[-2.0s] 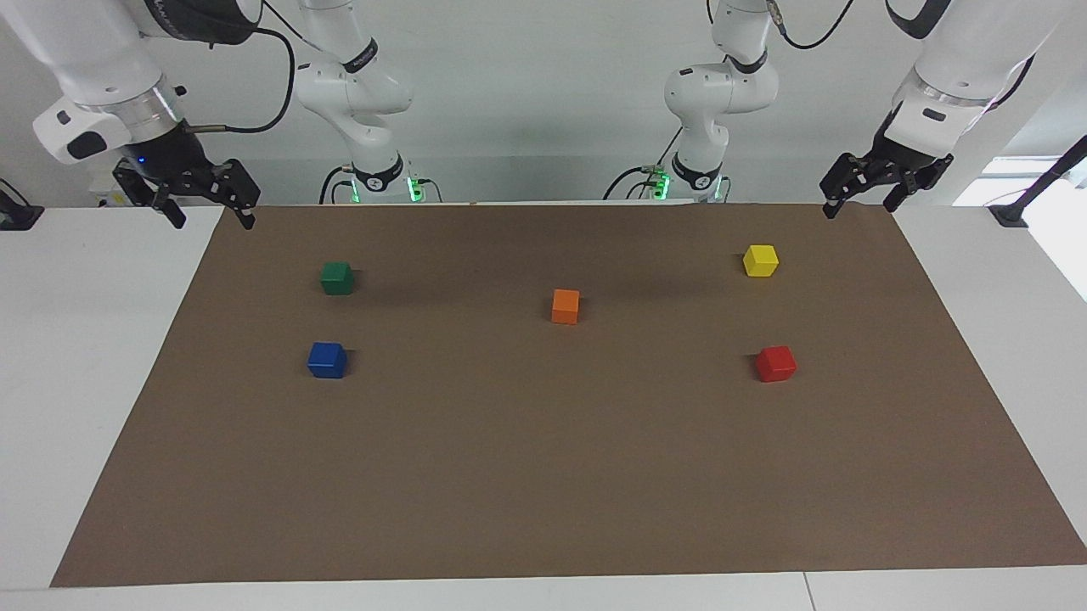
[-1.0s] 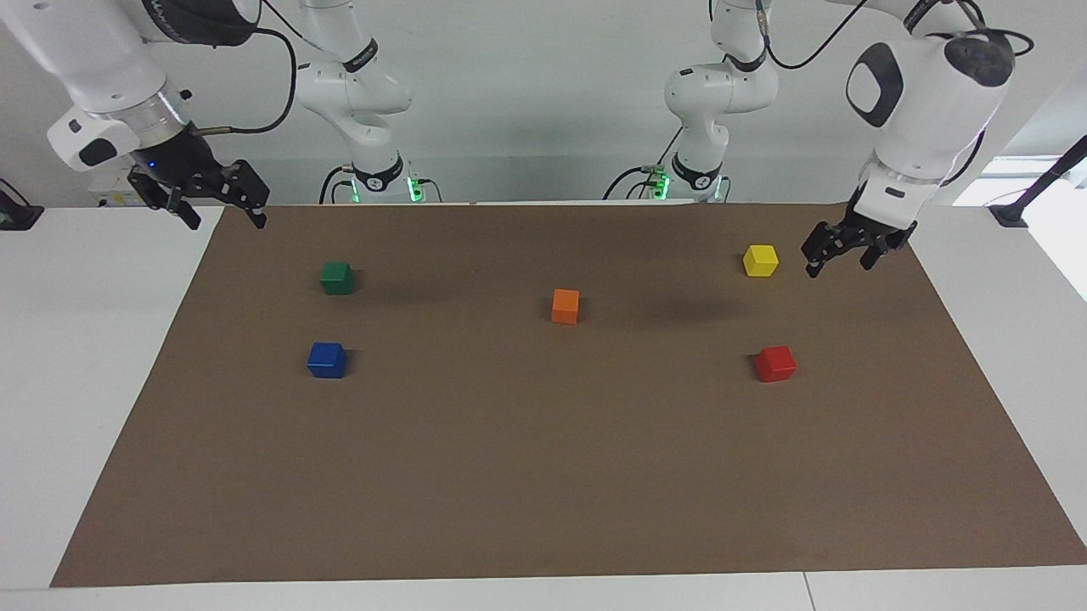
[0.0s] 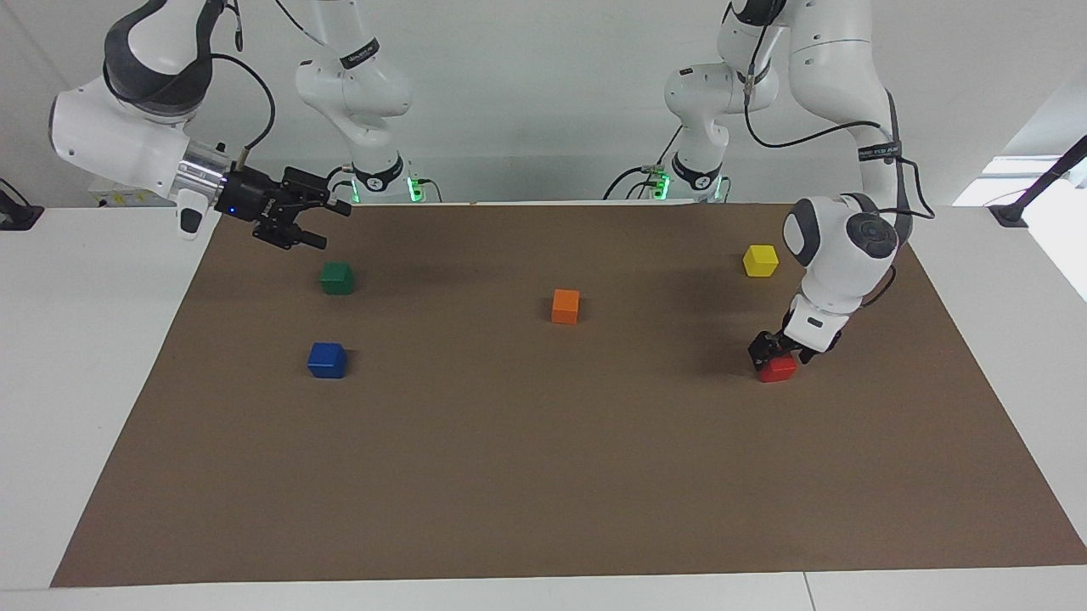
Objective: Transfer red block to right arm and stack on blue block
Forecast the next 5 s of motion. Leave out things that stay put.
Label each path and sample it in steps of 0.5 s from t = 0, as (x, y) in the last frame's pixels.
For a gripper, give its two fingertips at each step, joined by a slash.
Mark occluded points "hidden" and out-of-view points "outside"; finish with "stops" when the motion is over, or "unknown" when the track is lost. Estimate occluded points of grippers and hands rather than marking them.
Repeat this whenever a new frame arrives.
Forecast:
red block: (776, 363) (760, 346) (688, 279) (597, 211) (557, 201) (533, 192) stops
robot's left gripper: (758, 367)/(801, 360) (759, 370)/(780, 361) (681, 290)/(699, 274) (583, 211)/(592, 193) (553, 222)/(552, 199) (528, 203)/(528, 181) (524, 213)/(523, 193) (525, 217)/(523, 197) (525, 218)/(523, 198) (551, 232)/(544, 196) (634, 261)/(623, 225)
robot's right gripper: (328, 243)/(350, 213) (381, 238)/(384, 199) (426, 225)/(408, 185) (468, 227)/(438, 192) (509, 208)/(471, 176) (526, 227)/(489, 194) (540, 227)/(501, 194) (547, 223)/(508, 190) (544, 212)/(520, 193) stops

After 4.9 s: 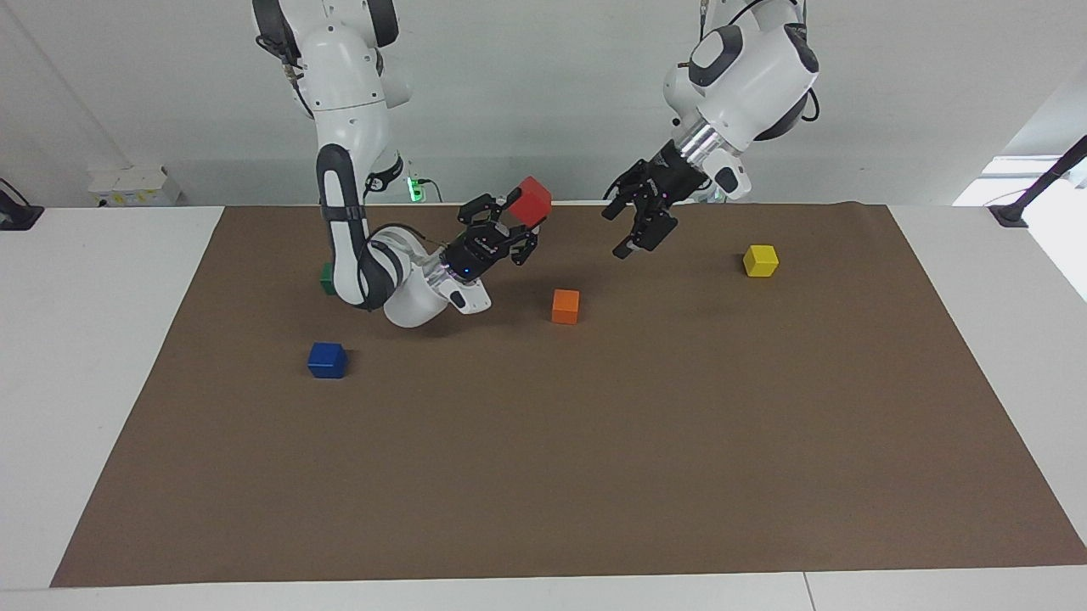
red block: (530, 200) (527, 190) (492, 159) (428, 172) (363, 250) (336, 300) (328, 333) (320, 346) stops
robot's left gripper: (619, 256)/(608, 220) (706, 276)/(704, 244) (748, 278)/(763, 249) (768, 276)/(790, 252) (818, 254)/(861, 240) (850, 262)/(907, 253) (836, 246)/(896, 240) (814, 243)/(873, 245) (811, 260)/(869, 263) stops
robot's right gripper: (545, 212)/(522, 192) (544, 203)/(523, 181) (505, 176)/(498, 149) (420, 187)/(440, 167) (352, 249)/(384, 244) (315, 318)/(346, 318) (310, 348)/(339, 350) (309, 351)/(337, 354) stops

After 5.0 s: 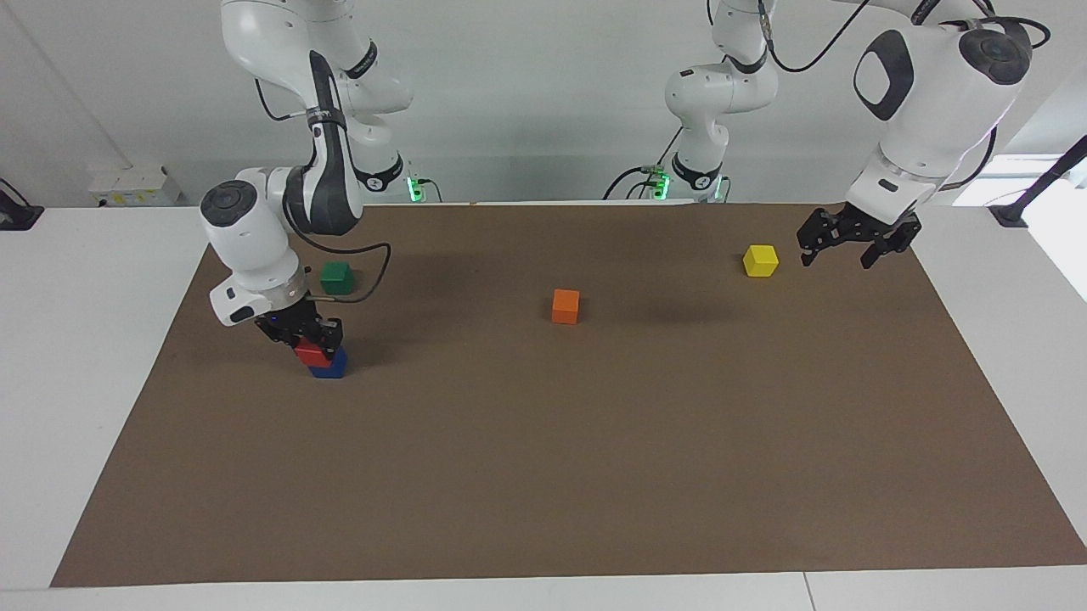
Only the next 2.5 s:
robot's right gripper: (302, 353)/(330, 356) (291, 348)/(338, 355) (262, 323)/(316, 324) (226, 234)/(288, 232) (202, 202)/(266, 200) (198, 216)/(263, 215)

